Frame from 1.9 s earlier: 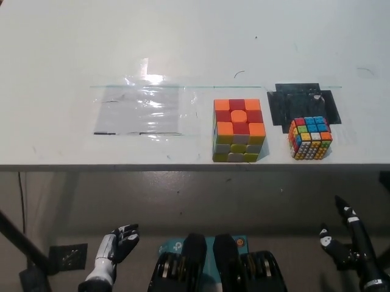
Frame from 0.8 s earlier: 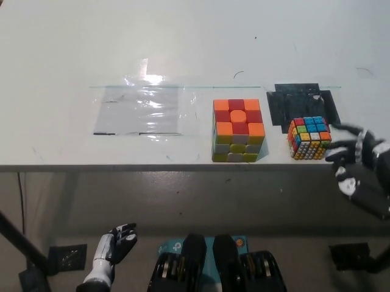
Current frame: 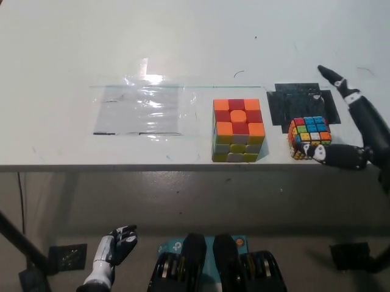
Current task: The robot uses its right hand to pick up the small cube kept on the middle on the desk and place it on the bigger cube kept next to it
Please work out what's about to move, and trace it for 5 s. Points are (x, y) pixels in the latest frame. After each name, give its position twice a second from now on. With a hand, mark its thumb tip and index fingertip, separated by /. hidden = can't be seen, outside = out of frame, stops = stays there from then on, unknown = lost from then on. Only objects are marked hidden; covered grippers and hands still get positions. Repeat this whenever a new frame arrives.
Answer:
small multicolored puzzle cube: (310, 138) (310, 139) (311, 139) (287, 140) (285, 132) (289, 133) (290, 135) (291, 134) (297, 123) (301, 101) (279, 81)
left robot hand: (136, 236)/(136, 226) (135, 234)/(136, 226) (134, 229)/(136, 222) (132, 217)/(132, 211) (132, 211)/(131, 204) (132, 206)/(132, 198) (132, 203)/(133, 195) (132, 204)/(133, 196) (132, 206)/(133, 197) (132, 208)/(132, 200) (132, 213)/(132, 205)
right robot hand: (294, 145)/(319, 67) (288, 136)/(304, 78) (284, 130)/(300, 89) (262, 126)/(269, 92) (264, 114)/(264, 87) (264, 112)/(262, 98) (263, 114)/(270, 115) (264, 115)/(273, 119) (270, 113)/(278, 113) (273, 88)/(281, 91) (249, 64)/(254, 72)

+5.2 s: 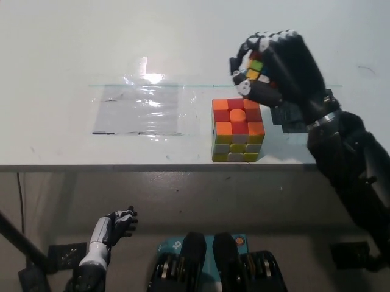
small multicolored puzzle cube: (263, 75) (243, 88) (249, 97) (242, 109) (237, 112) (252, 109) (244, 113) (240, 116) (240, 116) (243, 117) (245, 116)
left robot hand: (132, 215)/(132, 207) (130, 215)/(132, 206) (130, 210)/(132, 202) (131, 205)/(133, 197) (132, 206)/(134, 197) (133, 206)/(134, 197) (134, 209)/(135, 201) (134, 210)/(135, 201) (133, 215)/(134, 206) (134, 221)/(135, 212) (134, 225)/(136, 217)
right robot hand: (232, 58)/(236, 68) (211, 71)/(217, 78) (219, 83)/(222, 86) (213, 95)/(215, 100) (208, 98)/(212, 105) (224, 95)/(233, 103) (210, 113)/(210, 64) (203, 137)/(203, 68) (205, 139)/(203, 68) (201, 147)/(202, 68) (231, 164)/(239, 80)

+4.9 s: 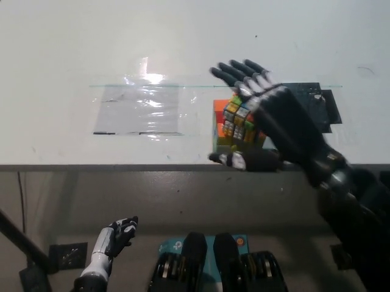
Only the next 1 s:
right robot hand: (210, 157)/(211, 70) (317, 190)/(347, 121) (345, 214)/(367, 178)

